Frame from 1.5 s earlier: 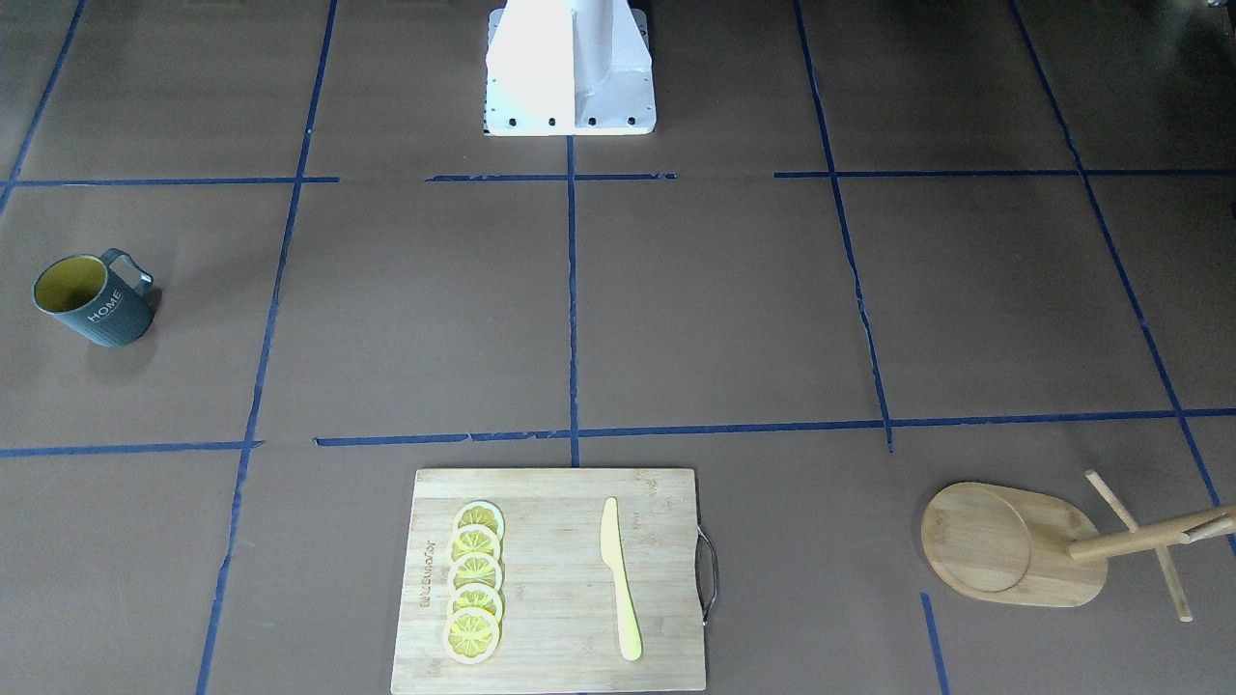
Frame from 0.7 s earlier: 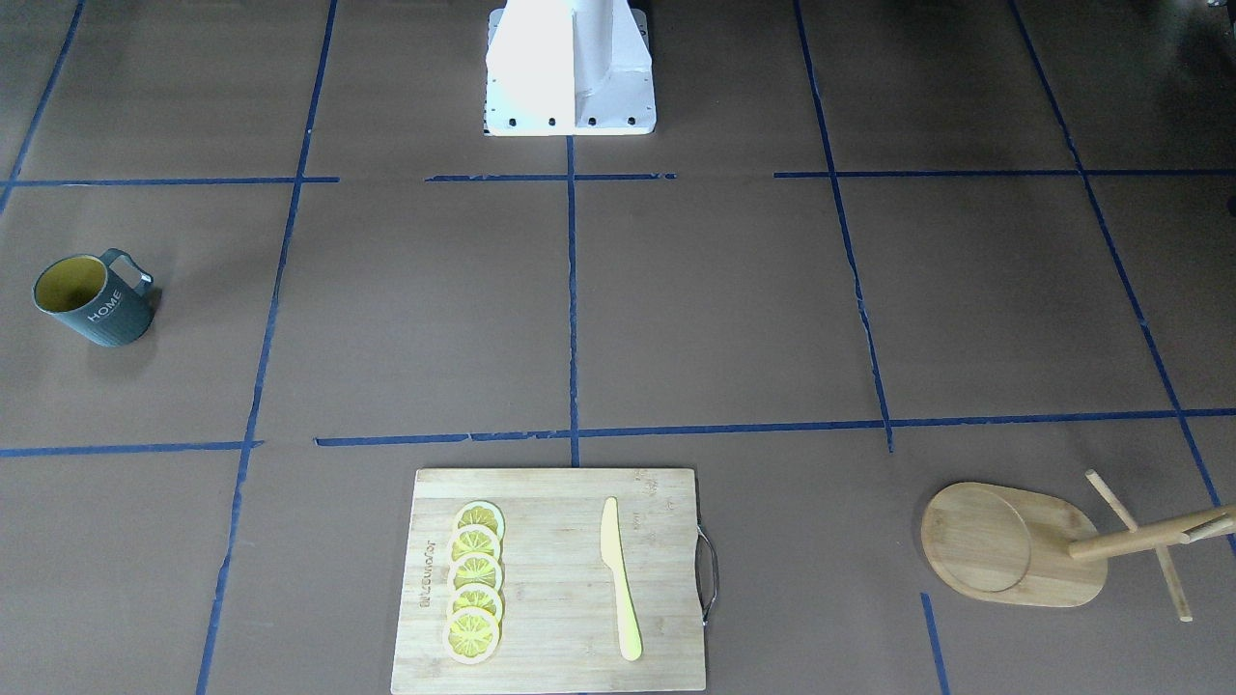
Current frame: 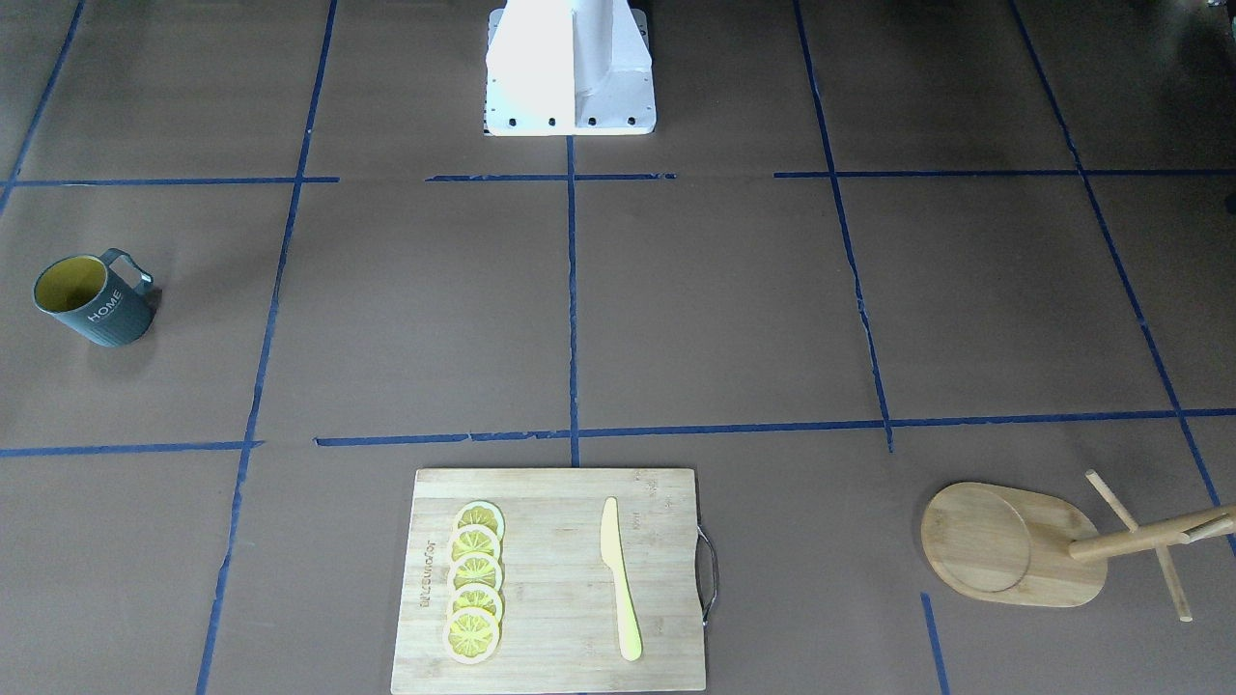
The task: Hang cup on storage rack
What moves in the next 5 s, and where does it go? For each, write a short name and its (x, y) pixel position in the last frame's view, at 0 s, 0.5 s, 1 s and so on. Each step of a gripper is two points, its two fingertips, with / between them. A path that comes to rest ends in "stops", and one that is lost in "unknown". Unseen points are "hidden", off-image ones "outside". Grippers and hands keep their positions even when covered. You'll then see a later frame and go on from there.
blue mug: (97, 299) (97, 299) (97, 299) (98, 299) (102, 299) (224, 297) (372, 295) (495, 296) (564, 304) stops
robot's left gripper: outside/(1222, 212) outside/(1221, 212) outside/(1220, 212) outside/(1220, 214) outside/(1217, 213) outside/(1210, 214) outside/(1196, 215) outside/(1187, 216) outside/(1179, 217) (1233, 229)/(1164, 215) (1118, 263)/(1047, 226)
robot's right gripper: outside outside (52, 277)/outside (81, 281)/(21, 293) (82, 292)/(65, 296) (134, 306)/(131, 307) (331, 300)/(327, 301) (495, 286)/(492, 286) (541, 293)/(537, 292) (548, 288)/(533, 285) (530, 282)/(474, 269)

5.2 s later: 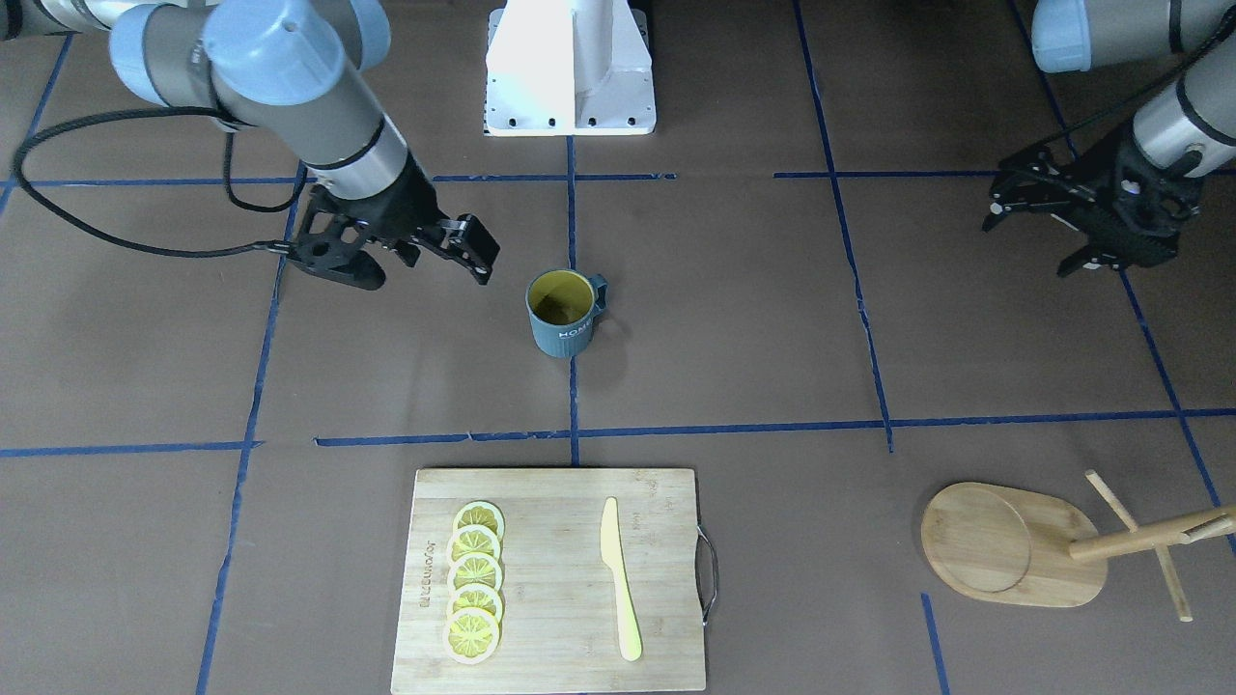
blue mug: (564, 313) (564, 313) (564, 313) (564, 313) (564, 313) (564, 313) (564, 312) (567, 313) (660, 370) (773, 428) (921, 489)
robot's left gripper: (1052, 270)/(984, 229) (827, 277)/(767, 233) (681, 313)/(638, 264) (631, 315)/(594, 263) (613, 307)/(579, 260) (608, 314)/(576, 274) (596, 303)/(583, 286) (592, 300)/(583, 288) (651, 345)/(638, 333) (739, 380)/(731, 372) (869, 432)/(873, 431)
robot's right gripper: (487, 278)/(424, 262) (326, 294)/(261, 276) (204, 314)/(136, 297) (193, 316)/(125, 299) stops

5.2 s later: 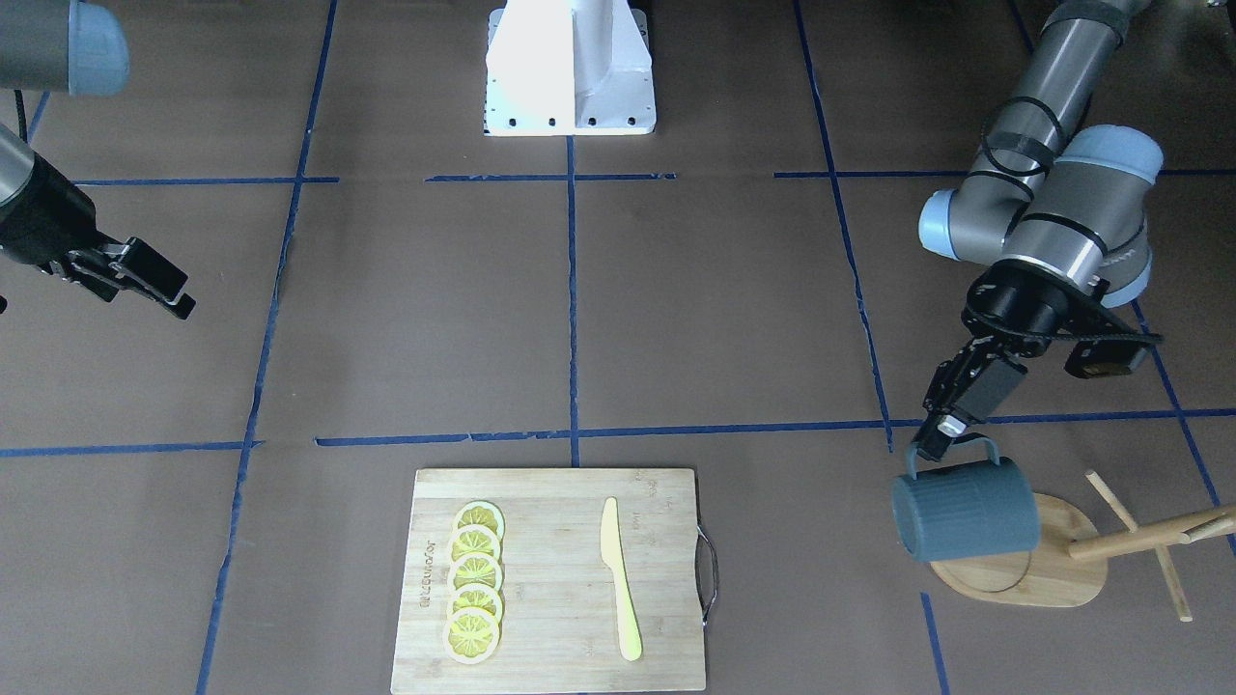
blue mug: (966, 508) (1049, 539) (1089, 544) (1124, 546) (1148, 548) (1168, 550) stops
robot's left gripper: (913, 455)/(921, 456) (1005, 489)/(1022, 495) (1072, 500)/(1096, 507) (1095, 496)/(1120, 503) (1123, 498)/(1148, 505) (1141, 497)/(1167, 505) (1114, 460)/(1208, 488) (1169, 414)/(1231, 419) outside/(1219, 416) outside outside
robot's right gripper: (187, 310)/(118, 295) (188, 308)/(119, 293) (191, 301)/(121, 288) (194, 298)/(125, 284) (201, 296)/(131, 283) (210, 293)/(139, 281) (216, 290)/(146, 279) (217, 289)/(146, 278) (210, 293)/(139, 281) (146, 303)/(71, 293) (20, 305)/outside

